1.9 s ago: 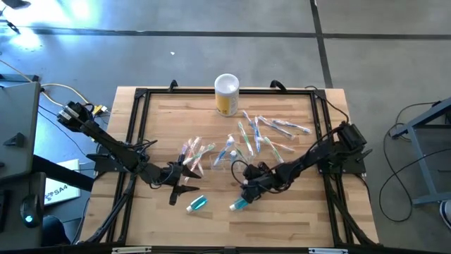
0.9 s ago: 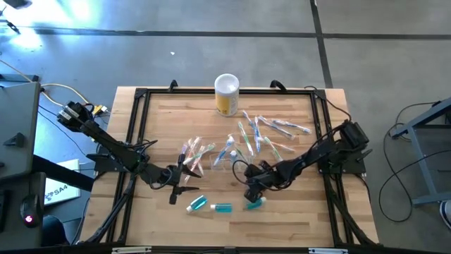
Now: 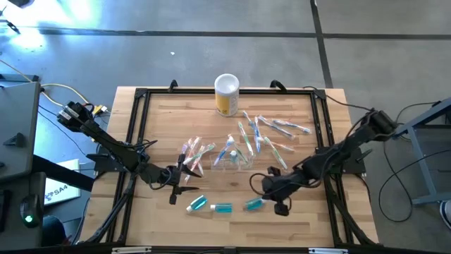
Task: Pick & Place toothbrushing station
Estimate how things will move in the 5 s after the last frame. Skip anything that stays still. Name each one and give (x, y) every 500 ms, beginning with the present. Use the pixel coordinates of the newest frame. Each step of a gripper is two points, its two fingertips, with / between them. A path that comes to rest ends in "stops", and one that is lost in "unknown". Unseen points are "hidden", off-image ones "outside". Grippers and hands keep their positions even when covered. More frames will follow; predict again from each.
robot's left gripper: (201, 178)/(199, 189) (201, 178)/(199, 189) (201, 179)/(199, 189) (201, 178)/(200, 189) (201, 179)/(199, 189) (201, 178)/(199, 189) (201, 179)/(199, 189) (201, 179)/(199, 189) (201, 179)/(199, 189) (201, 178)/(199, 189) (214, 179)/(213, 189)
robot's right gripper: (263, 199)/(263, 198) (257, 198)/(256, 190) (264, 210)/(260, 199) (268, 219)/(266, 213) (263, 213)/(261, 208) (259, 207)/(258, 201) (262, 206)/(261, 193) (263, 207)/(260, 196) (263, 205)/(262, 198) (263, 201)/(262, 197) (257, 200)/(257, 196)

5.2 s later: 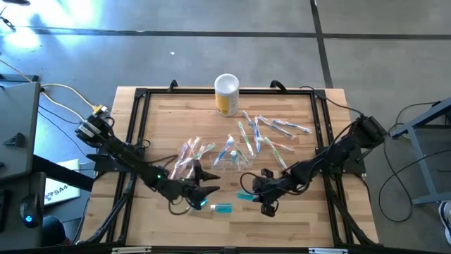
small teal mouthwash bottle: (247, 196) (241, 188) (239, 186) (237, 183) (236, 184) (235, 184) (233, 184) (229, 184) (226, 183) (223, 182) (217, 184)
robot's left gripper: (221, 178)/(220, 187) (234, 181)/(232, 186) (233, 180)/(231, 185) (233, 179)/(230, 184) (232, 177)/(230, 181) (232, 179)/(231, 181) (229, 181)/(229, 183) (225, 178)/(225, 181) (213, 167)/(213, 171) (221, 178)/(221, 182) (215, 183)/(214, 187)
robot's right gripper: (253, 199)/(253, 195) (246, 191)/(246, 187) (244, 186)/(245, 182) (239, 186)/(240, 183) (239, 188)/(240, 184) (238, 189)/(240, 182) (240, 190)/(241, 180) (244, 184)/(246, 173) (258, 171)/(264, 160) (246, 171)/(252, 159) (237, 176)/(242, 164)

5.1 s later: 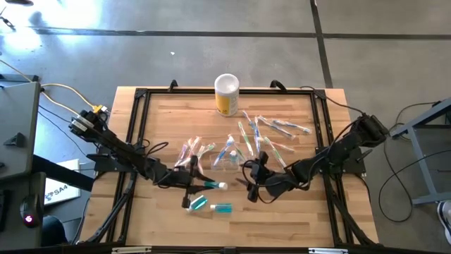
small teal mouthwash bottle: (216, 185) (221, 183) (222, 181) (223, 179) (224, 179) (229, 175) (235, 168) (235, 159) stops
robot's left gripper: (215, 185)/(215, 189) (221, 182)/(220, 186) (223, 178)/(222, 182) (224, 178)/(223, 182) (224, 176)/(223, 184) (224, 172)/(223, 186) (216, 161)/(218, 174) stops
robot's right gripper: (236, 178)/(240, 166) (230, 185)/(231, 171) (228, 187)/(228, 173) (228, 182)/(228, 176) (229, 182)/(229, 177) (232, 178)/(233, 173) (234, 169)/(235, 165) (235, 160)/(236, 156) (237, 159)/(239, 156) stops

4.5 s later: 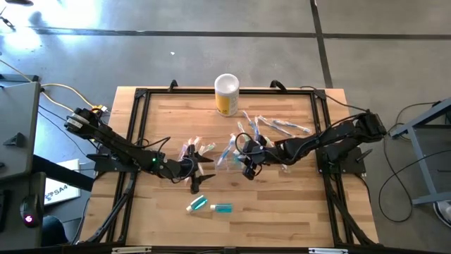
wrapped pale pink toothbrush: (195, 164) (195, 164) (195, 164) (195, 164) (195, 164) (195, 163) (197, 162) (197, 161) (200, 161) (211, 174) (217, 184)
robot's left gripper: (214, 162)/(215, 175) (214, 162)/(215, 175) (209, 168)/(209, 181) (193, 158)/(198, 169) (191, 159)/(196, 169) (190, 159)/(195, 168) (191, 166)/(192, 167) (197, 164)/(197, 165) (197, 157)/(197, 158) (215, 174)/(215, 174) (224, 180)/(224, 181)
robot's right gripper: (239, 159)/(241, 154) (238, 158)/(239, 156) (239, 165)/(239, 165) (246, 180)/(246, 180) (247, 180)/(247, 180) (247, 180)/(247, 180) (247, 179)/(247, 179) (247, 176)/(247, 176) (248, 174)/(248, 174) (238, 176)/(239, 175) (232, 187)/(233, 173)

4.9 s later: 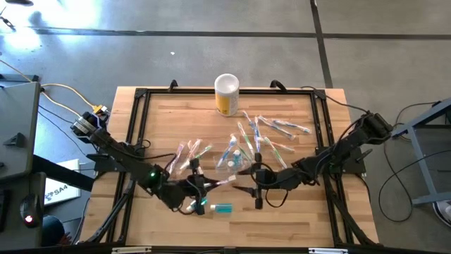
wrapped pale pink toothbrush: (216, 184) (221, 181) (227, 178) (228, 178) (236, 178) (251, 167) (265, 147) (256, 148) (254, 150) (256, 152) (260, 155)
robot's left gripper: (222, 181)/(222, 182) (231, 178)/(231, 178) (232, 177)/(232, 178) (231, 176)/(231, 179) (229, 172)/(229, 184) (224, 172)/(225, 183) (222, 171)/(223, 182) (221, 170)/(222, 182) stops
robot's right gripper: (233, 187)/(234, 175) (231, 182)/(231, 169) (232, 179)/(232, 173) (232, 177)/(232, 176) (235, 179)/(235, 179) (250, 167)/(250, 167) (262, 148)/(263, 147) (254, 149)/(254, 149) (250, 150)/(251, 149) (247, 157)/(252, 149) (259, 163)/(263, 155)

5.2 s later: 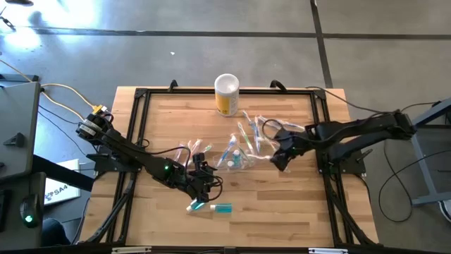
small teal mouthwash bottle: (197, 204) (197, 204) (197, 204) (197, 204) (197, 204) (197, 203) (197, 201) (205, 194) (217, 195) (221, 193) (223, 189)
robot's left gripper: (217, 170)/(218, 181) (217, 170)/(218, 181) (207, 178)/(207, 190) (192, 198)/(193, 209) (188, 201)/(191, 211) (190, 201)/(192, 211) (188, 203)/(189, 207) (197, 191)/(197, 196) (214, 191)/(213, 194) (219, 186)/(217, 189) (219, 185)/(218, 188)
robot's right gripper: (270, 160)/(276, 153) (263, 152)/(269, 145) (256, 163)/(255, 152) (250, 180)/(249, 167) (243, 190)/(240, 177) (245, 198)/(242, 185) (248, 209)/(243, 196) (237, 208)/(235, 196) (231, 197)/(231, 187) (225, 199)/(226, 189) (225, 195)/(225, 190)

